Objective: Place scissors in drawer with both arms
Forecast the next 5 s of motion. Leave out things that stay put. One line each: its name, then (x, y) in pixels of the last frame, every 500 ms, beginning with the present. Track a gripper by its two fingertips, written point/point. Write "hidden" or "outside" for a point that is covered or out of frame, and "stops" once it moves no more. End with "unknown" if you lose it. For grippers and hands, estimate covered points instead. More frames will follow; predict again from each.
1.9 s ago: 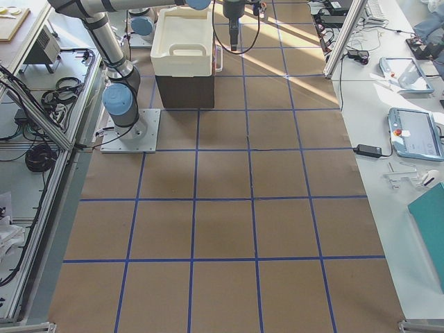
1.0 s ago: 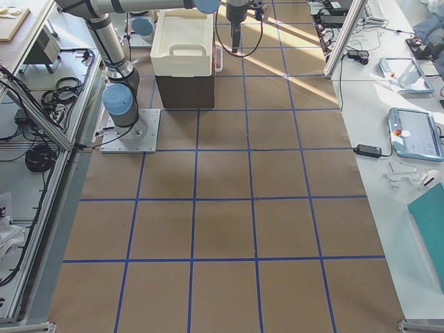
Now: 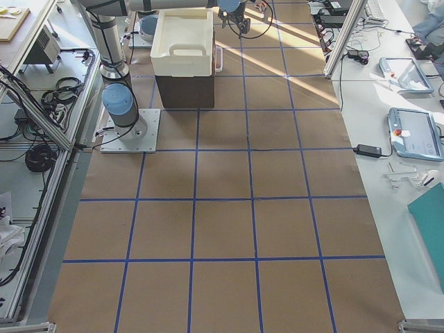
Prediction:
wooden drawer with white handle: (197, 62) (197, 62) (197, 62) (197, 62) (197, 62) (200, 62) (202, 62) (209, 62) (216, 62) (223, 63) (229, 64)
robot's left gripper: outside outside outside outside (266, 2)/(253, 3) (268, 7)/(256, 9) (270, 11)/(257, 12) (269, 12)/(258, 13) (266, 14)/(260, 14) (266, 12)/(261, 12) (267, 9)/(262, 10)
robot's right gripper: (223, 32)/(240, 40) (225, 44)/(242, 48) (224, 52)/(239, 55) (221, 55)/(236, 59) (218, 59)/(232, 63) (219, 62)/(232, 66) (222, 63)/(233, 66) (229, 65)/(238, 66) (238, 63)/(248, 64) (245, 64)/(255, 65) (251, 65)/(261, 64)

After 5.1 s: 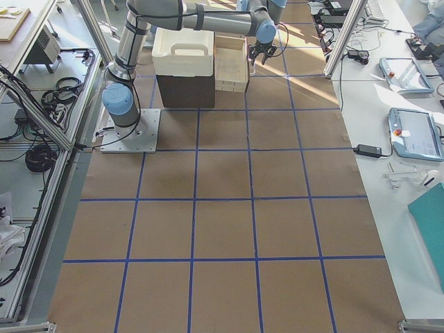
orange-handled scissors: hidden hidden hidden hidden hidden (246, 31) (238, 43) (236, 48) (234, 52) (234, 58) (234, 58)
robot's left gripper: (268, 9)/(262, 9) (268, 7)/(263, 7) (266, 6)/(260, 7) (264, 10)/(258, 10) (257, 23)/(250, 23) (247, 39)/(240, 38) (241, 48)/(234, 47) (237, 54)/(230, 52) (237, 55)/(230, 54) (239, 53)/(229, 52) (245, 38)/(229, 40)
robot's right gripper: (252, 65)/(262, 65) (259, 65)/(269, 65) (260, 60)/(273, 58) (254, 45)/(271, 46) (233, 33)/(250, 38) (224, 29)/(235, 39) (224, 25)/(225, 39) stops

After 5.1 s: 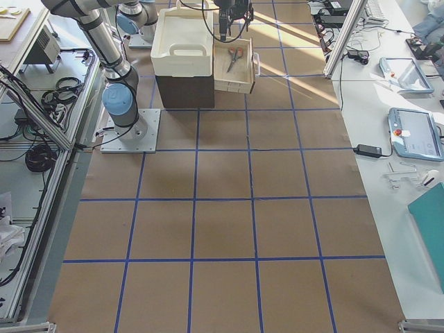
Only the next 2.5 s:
robot's left gripper: (246, 33)/(230, 37) (251, 4)/(243, 14) outside/(248, 1) outside outside outside

